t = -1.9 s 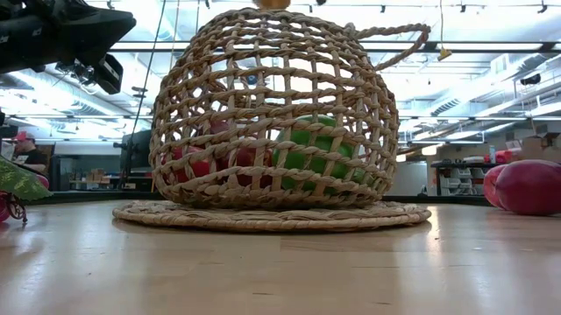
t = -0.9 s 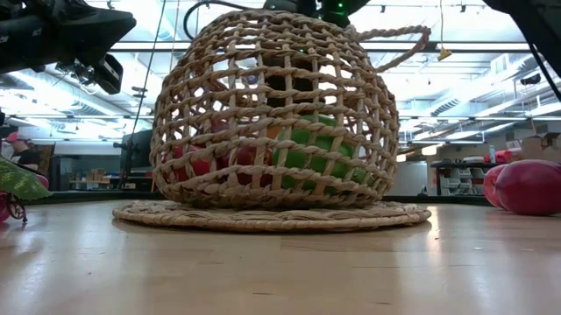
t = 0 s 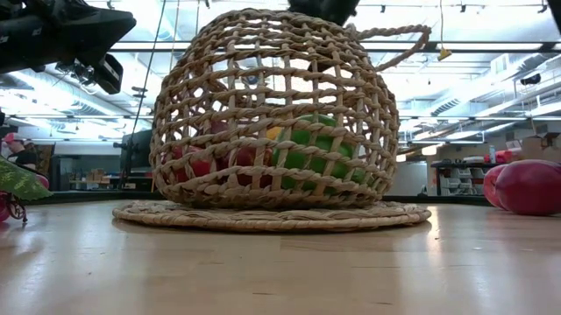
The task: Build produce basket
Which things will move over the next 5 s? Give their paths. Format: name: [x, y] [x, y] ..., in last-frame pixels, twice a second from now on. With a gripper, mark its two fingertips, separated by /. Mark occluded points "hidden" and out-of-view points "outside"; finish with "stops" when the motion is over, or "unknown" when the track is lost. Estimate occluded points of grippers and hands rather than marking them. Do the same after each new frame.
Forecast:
dark red mango: [532, 187] [532, 187] [532, 187] [532, 187] [532, 187] [532, 187] [532, 187] [547, 187] hidden hidden hidden
robot's right gripper: [284, 62]/[304, 82] [339, 44]/[358, 59] [394, 50]/[417, 63] [452, 73]/[476, 86] [479, 109]/[495, 117] [480, 142]/[518, 143] [497, 162]/[523, 156] [491, 166]/[513, 164] [450, 125]/[465, 144] outside/[552, 101] outside

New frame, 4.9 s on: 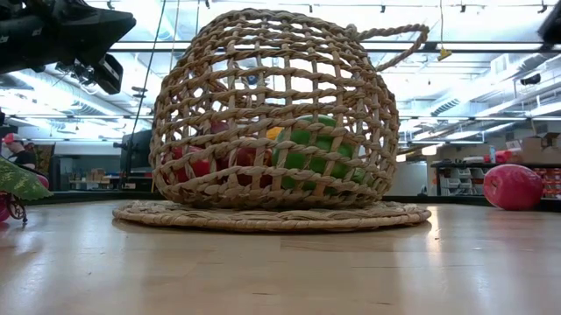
green pear: hidden hidden hidden hidden hidden hidden hidden hidden hidden [558, 205] [547, 155]

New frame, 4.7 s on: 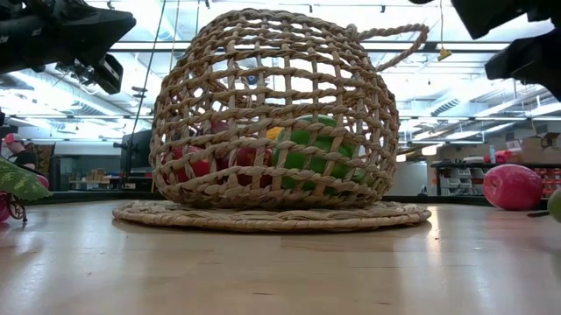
green pear: [558, 205] [540, 122] [523, 39] [449, 1] hidden hidden hidden hidden [301, 16] [288, 43] [266, 87]
robot's right gripper: outside outside outside/[553, 17] outside outside outside outside outside outside/[302, 12] [282, 36]/[302, 64] [264, 74]/[282, 98]

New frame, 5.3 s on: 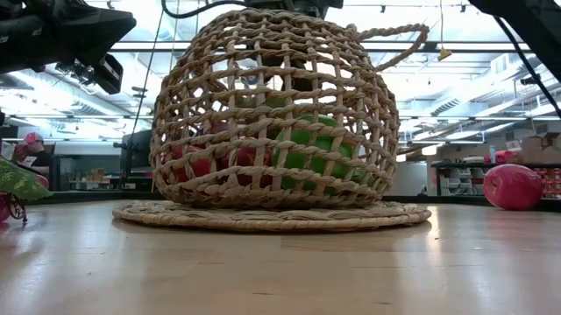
red pomegranate: [513, 186] [513, 186] [513, 186] [513, 186] [513, 186] [513, 186] [513, 186] [506, 186] [489, 186] [478, 184] [451, 165]
robot's right gripper: [266, 83]/[282, 108] [273, 51]/[294, 85] [332, 10]/[349, 33] [386, 52]/[405, 63] [432, 106]/[461, 106] [468, 133]/[503, 129] [481, 163]/[526, 154] [479, 178]/[533, 173] [469, 186]/[518, 185] [464, 181]/[506, 182] [439, 160]/[474, 167]

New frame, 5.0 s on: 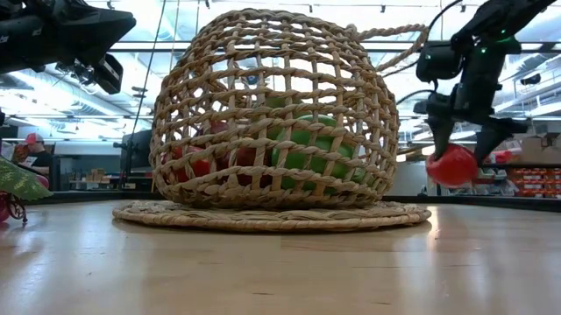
red pomegranate: [451, 165] [402, 94] [360, 25] hidden hidden hidden [260, 2] [260, 2] [262, 12] [267, 35] [263, 69]
robot's right gripper: [439, 160]/[474, 167] [369, 82]/[386, 107] [359, 12]/[359, 45] outside/[341, 3] outside outside outside [267, 11]/outside [258, 10]/[275, 27] [256, 6]/[278, 40] [249, 49]/[276, 82]

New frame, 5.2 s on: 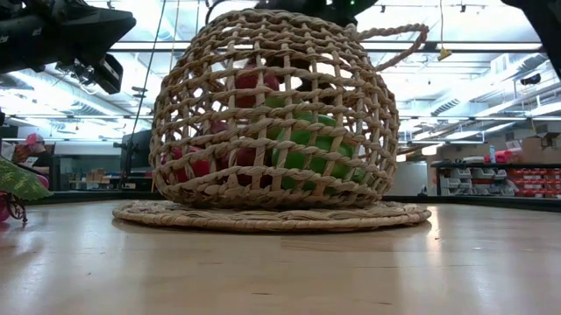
red pomegranate: [257, 89] [248, 109] [245, 117] stops
robot's right gripper: [244, 72]/[274, 106] [247, 70]/[277, 114] [278, 3]/[295, 49] outside outside outside outside outside outside outside outside

